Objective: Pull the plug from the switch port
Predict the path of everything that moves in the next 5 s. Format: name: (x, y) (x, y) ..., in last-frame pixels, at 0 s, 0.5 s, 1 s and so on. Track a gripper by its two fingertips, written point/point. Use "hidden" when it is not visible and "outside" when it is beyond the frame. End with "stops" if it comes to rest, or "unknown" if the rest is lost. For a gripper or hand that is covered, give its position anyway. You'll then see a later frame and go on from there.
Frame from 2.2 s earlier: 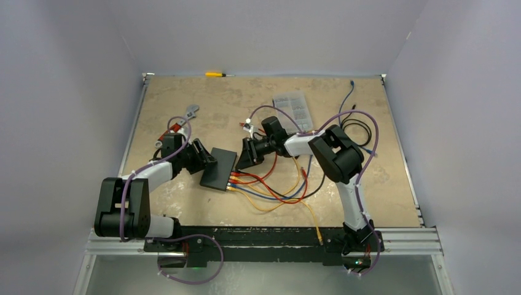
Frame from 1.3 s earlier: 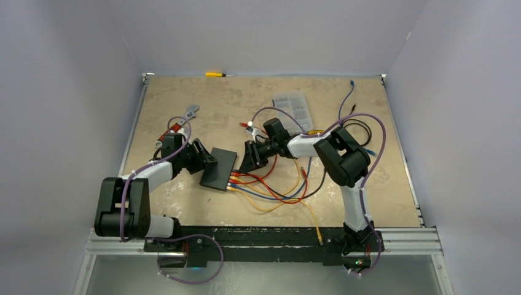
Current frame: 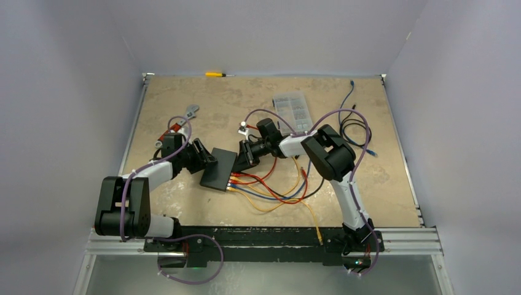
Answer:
black ethernet cable: (289, 184) (289, 185) (290, 185) (291, 186) (293, 186) (296, 187) (301, 187) (304, 185) stops
robot's right gripper: (233, 172)/(234, 172) (233, 172)/(234, 172) (236, 173)/(236, 173) (238, 173)/(239, 173) (241, 173)/(242, 173) (243, 174)/(244, 174) (251, 174)/(252, 174) (253, 164)/(254, 164) (259, 154)/(267, 152) (263, 157)/(270, 155) (266, 164)/(268, 163)

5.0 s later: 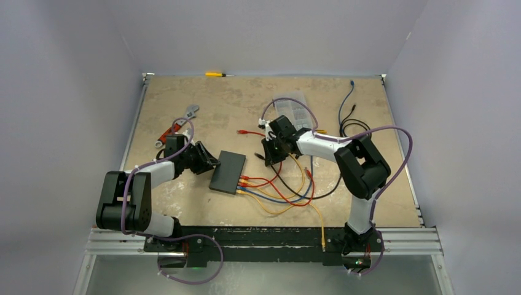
black ethernet cable: (303, 182) (302, 179) (291, 167) (283, 155) (274, 143) (261, 132) (264, 131) (295, 123) (316, 115) (328, 110) (334, 113)
robot's right gripper: (266, 164)/(267, 163) (267, 159)/(267, 159) (263, 142)/(263, 142) (262, 123)/(262, 123) (256, 112)/(256, 112) (248, 108)/(248, 108) (251, 105)/(251, 105) (288, 93)/(288, 93) (325, 90)/(325, 90) (333, 79)/(333, 79) (341, 75)/(341, 75)

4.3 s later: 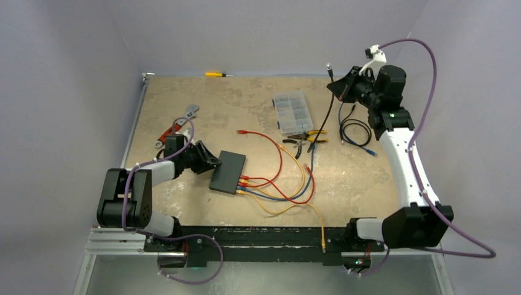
black ethernet cable: (326, 109) (332, 112) (339, 120) (343, 130) (345, 133) (349, 136) stops
robot's right gripper: (330, 85)/(330, 85) (337, 76)/(337, 76) (341, 86)/(341, 86) (343, 96)/(343, 96) (341, 94)/(341, 94) (345, 99)/(345, 99) (344, 95)/(352, 101) (334, 87)/(346, 95) (289, 107)/(304, 109) (253, 155)/(263, 153) (237, 163)/(244, 163)

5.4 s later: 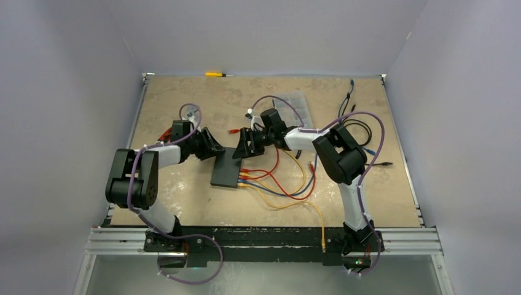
robot's left gripper: (218, 153)/(224, 149) (214, 160)/(222, 155) (221, 160)/(228, 156) (217, 162)/(226, 157) (216, 168)/(224, 163) (217, 167)/(224, 164) (218, 167)/(224, 163) (218, 166)/(224, 163) (220, 165)/(224, 162) stops
robot's right gripper: (233, 157)/(242, 157) (243, 160)/(253, 158) (240, 172)/(245, 171) (237, 171)/(243, 169) (248, 173)/(253, 172) (244, 173)/(248, 172) (243, 173)/(244, 173) (244, 173)/(244, 173) (247, 173)/(247, 173) (255, 172)/(255, 172) (261, 166)/(261, 166)

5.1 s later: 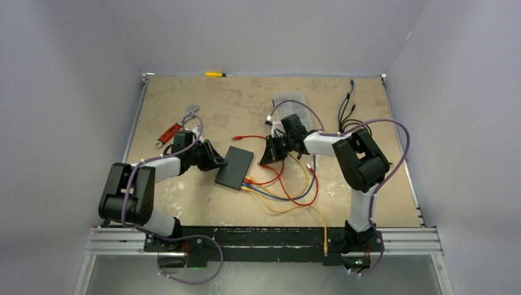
red ethernet cable: (294, 186) (290, 185) (289, 185) (288, 185) (288, 185) (291, 177) (292, 175) (286, 159) (285, 145) (302, 141) (323, 135)
robot's right gripper: (262, 163)/(262, 163) (264, 150)/(272, 148) (267, 160)/(276, 157) (264, 164)/(268, 163) (262, 166)/(266, 164) (262, 167)/(262, 167) (262, 167)/(262, 167) (263, 145)/(263, 145) (269, 127)/(269, 127) (282, 121)/(282, 121) (314, 112)/(314, 112)

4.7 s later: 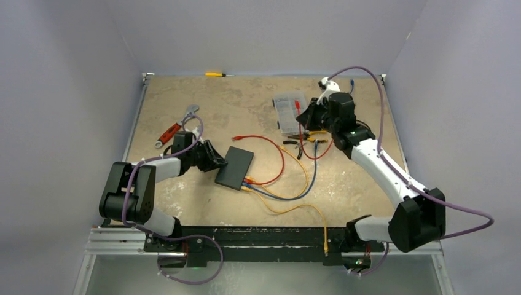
red ethernet cable: (312, 140) (330, 132) (345, 137) (350, 142) (349, 140) (347, 135) (346, 130) (347, 126) stops
robot's right gripper: (298, 118)/(298, 118) (323, 108)/(323, 108) (341, 112)/(341, 112) (350, 116)/(350, 116) (342, 114)/(342, 114) (338, 104)/(338, 104) (337, 100)/(337, 100) (339, 94)/(339, 94) (338, 88)/(348, 96) (334, 90)/(348, 101) (291, 107)/(306, 111)

